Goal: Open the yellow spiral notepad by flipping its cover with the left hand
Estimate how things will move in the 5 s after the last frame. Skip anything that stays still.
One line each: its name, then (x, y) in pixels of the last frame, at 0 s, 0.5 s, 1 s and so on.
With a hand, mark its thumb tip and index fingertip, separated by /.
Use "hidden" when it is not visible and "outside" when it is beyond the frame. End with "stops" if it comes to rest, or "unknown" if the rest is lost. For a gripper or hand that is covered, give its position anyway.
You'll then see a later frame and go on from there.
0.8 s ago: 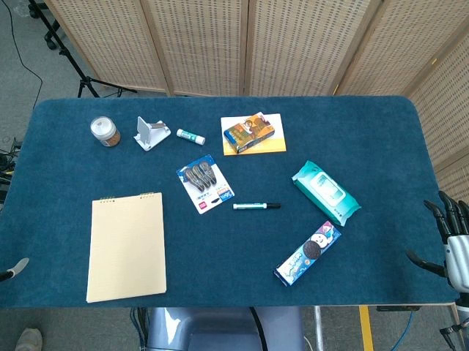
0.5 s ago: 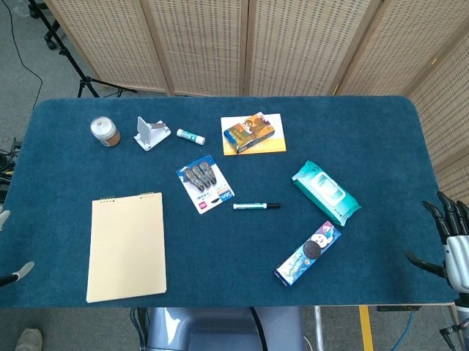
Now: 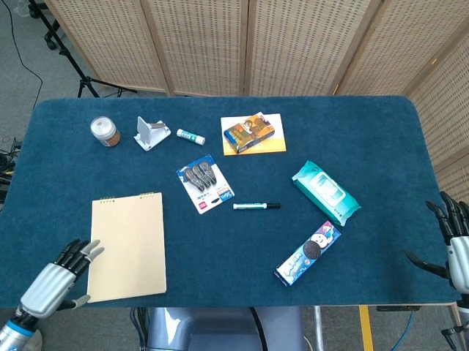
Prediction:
yellow spiral notepad: (127, 247) (127, 247) (127, 247) (127, 247) (128, 244) (129, 240) (129, 238) (127, 241) (124, 249) (122, 242) (118, 215)
left robot hand: (89, 297)/(103, 249) (102, 304)/(122, 259) (109, 306)/(133, 263) (110, 303)/(133, 260) (111, 298)/(130, 263) (111, 292)/(125, 271) (108, 287)/(118, 277) (104, 287)/(112, 281) (95, 275)/(103, 270) (83, 213)/(88, 210) (73, 139)/(78, 133)

